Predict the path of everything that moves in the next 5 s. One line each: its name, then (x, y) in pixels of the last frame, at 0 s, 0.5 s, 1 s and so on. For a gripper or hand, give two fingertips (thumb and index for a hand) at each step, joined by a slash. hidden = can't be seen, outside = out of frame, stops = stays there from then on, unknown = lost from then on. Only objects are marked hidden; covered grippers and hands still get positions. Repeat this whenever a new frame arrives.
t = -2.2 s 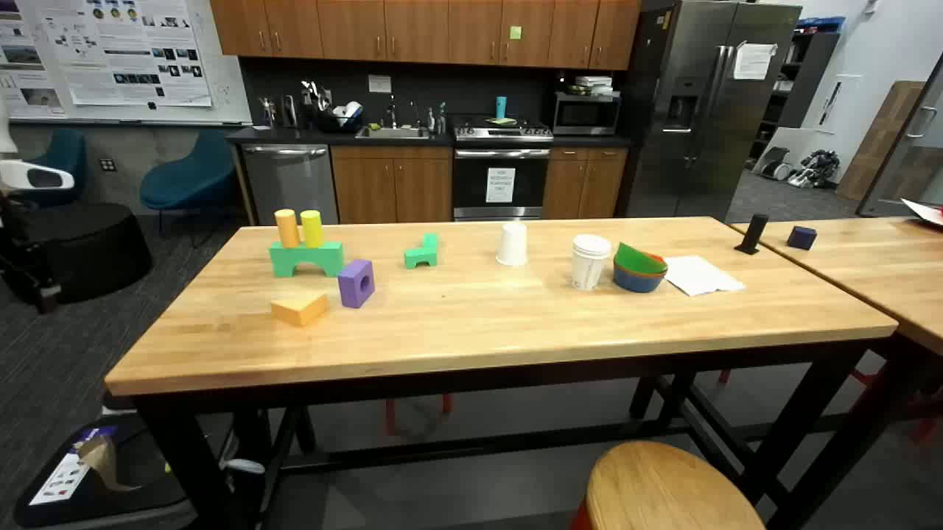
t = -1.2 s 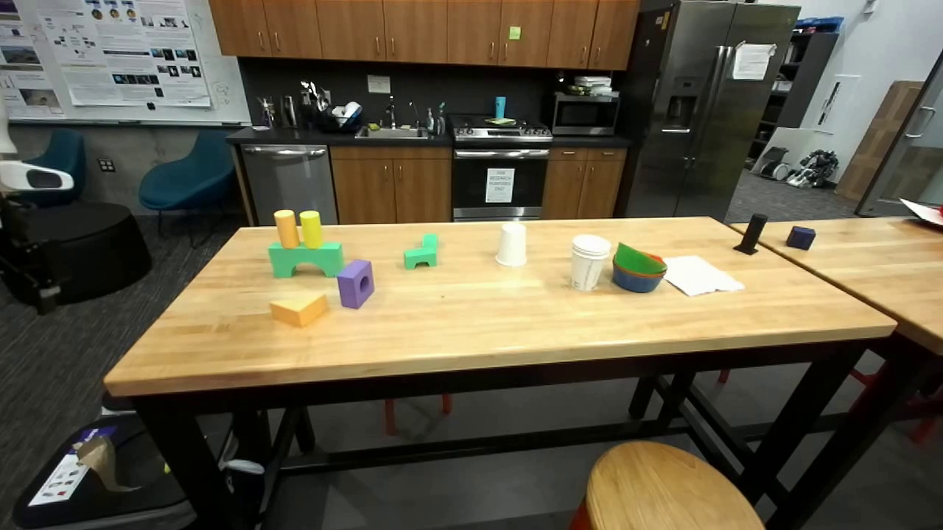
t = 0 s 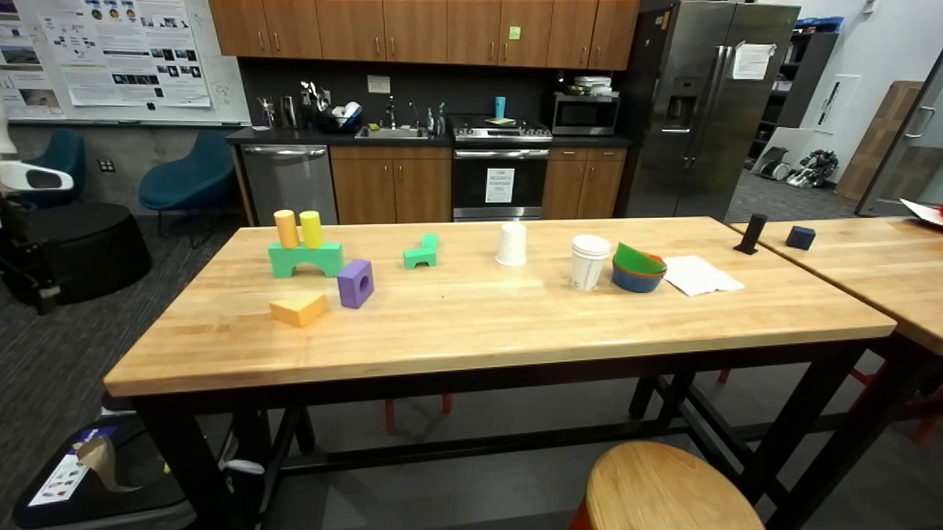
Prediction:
gripper: (47, 314)/outside (47, 314)/outside (47, 314)/outside (47, 314)/outside (54, 313)/outside (125, 297)/(67, 296) (185, 285)/(135, 282) (220, 288)/(175, 283) (237, 291)/(194, 282) (238, 287)/(196, 278) (282, 251)/(245, 241)

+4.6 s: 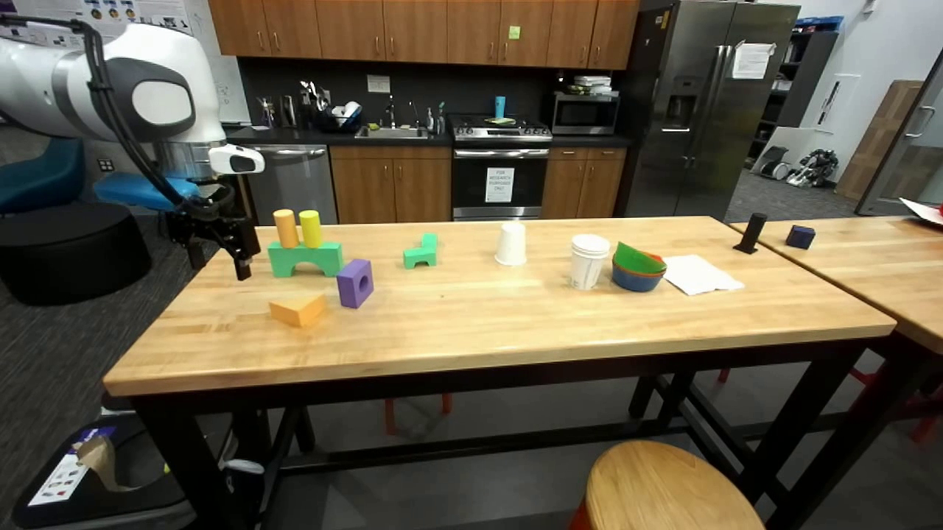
gripper: (244, 281)/(202, 272) (292, 247)/(255, 238) (322, 248)/(288, 238) (330, 251)/(294, 242) (330, 257)/(287, 252) (331, 258)/(287, 254) (336, 262)/(292, 259) (362, 260)/(323, 257) (375, 255)/(336, 253) (372, 263)/(334, 260) (371, 266)/(338, 263)

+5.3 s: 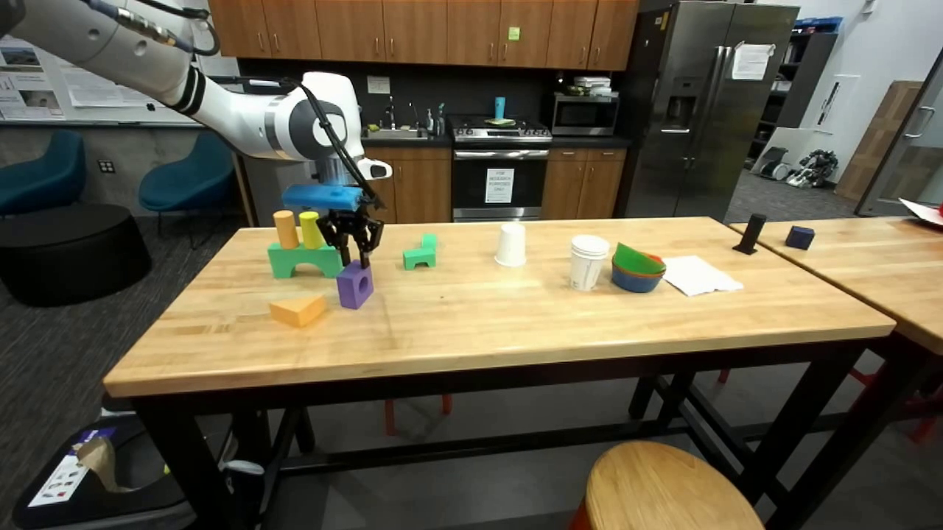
gripper: (365, 268)/(347, 266) (358, 263)/(358, 263) (357, 263)/(357, 263) (353, 265)/(344, 264) (354, 265)/(339, 264) (354, 265)/(338, 264) (362, 260)/(330, 256) (370, 262)/(333, 258) (376, 270)/(340, 265) stops

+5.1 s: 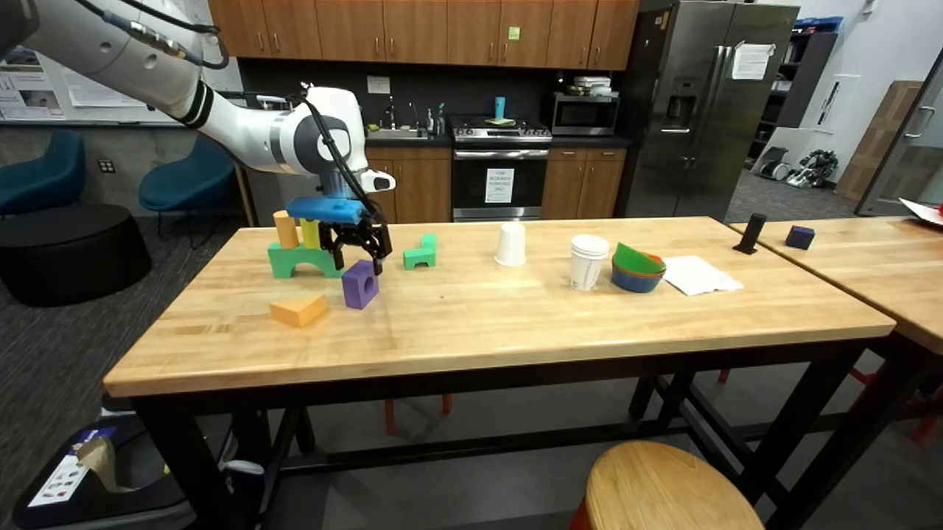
purple block with hole: (361, 286) (361, 285) (358, 276) (353, 257) (349, 238) (349, 212) (345, 195) (331, 201) stops
gripper: (377, 275)/(341, 270) (372, 279)/(355, 277) (369, 269)/(353, 267) (365, 251)/(350, 249) (336, 248)/(324, 245) (357, 207)/(347, 203) (351, 191)/(341, 187) (340, 197)/(330, 191) (334, 202)/(325, 196) (336, 201)/(332, 192) (329, 205)/(324, 196)

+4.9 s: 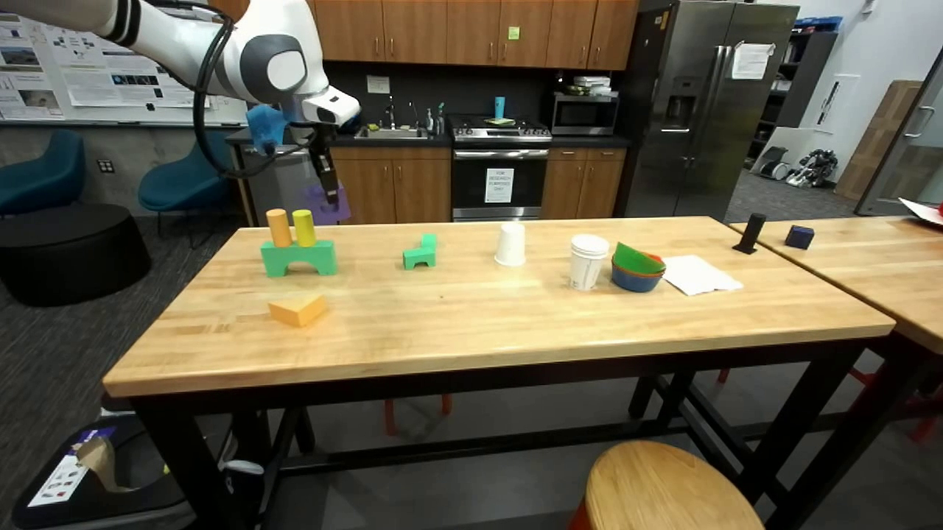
purple block with hole: (327, 203) (326, 198) (325, 192) (323, 187) (324, 188) (325, 189) (328, 190) (331, 191) (334, 188) stops
gripper: (333, 204)/(329, 195) (326, 205)/(319, 197) (334, 196)/(326, 189) (331, 185)/(322, 178) (331, 187)/(323, 180) (331, 187)/(323, 180) (332, 187)/(323, 180) (338, 189)/(333, 180) (341, 186)/(341, 176) stops

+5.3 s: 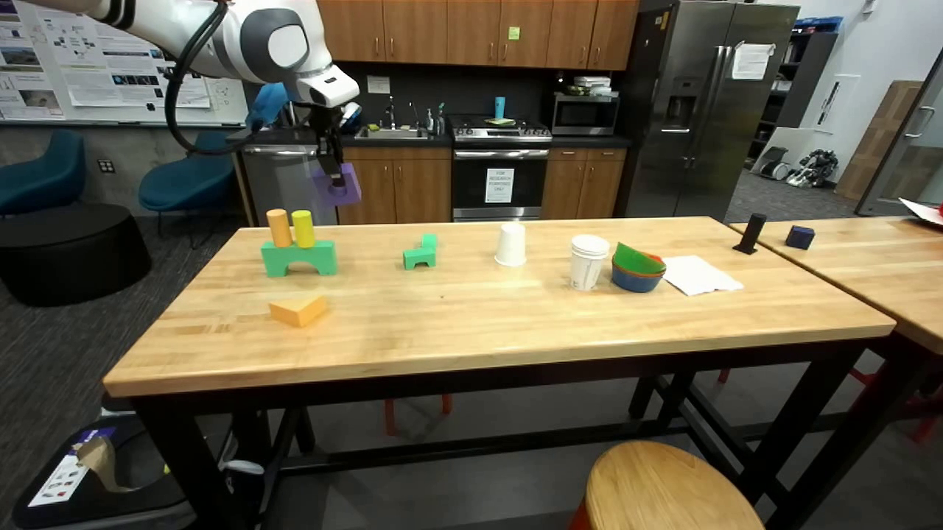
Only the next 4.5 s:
purple block with hole: (337, 185) (334, 185) (326, 184) (324, 181) (324, 178) (321, 178) (314, 181) (311, 183) stops
human hand on the left: outside outside outside outside outside (129, 224)/(123, 230) (318, 206)/(313, 212) (510, 193)/(504, 199) (642, 191)/(635, 197) (775, 189)/(768, 194)
gripper: (340, 187)/(342, 176) (337, 187)/(338, 177) (329, 185)/(330, 175) (328, 181)/(329, 171) (328, 179)/(329, 169) (325, 179)/(326, 169) (319, 182)/(320, 172) (314, 183)/(316, 174) stops

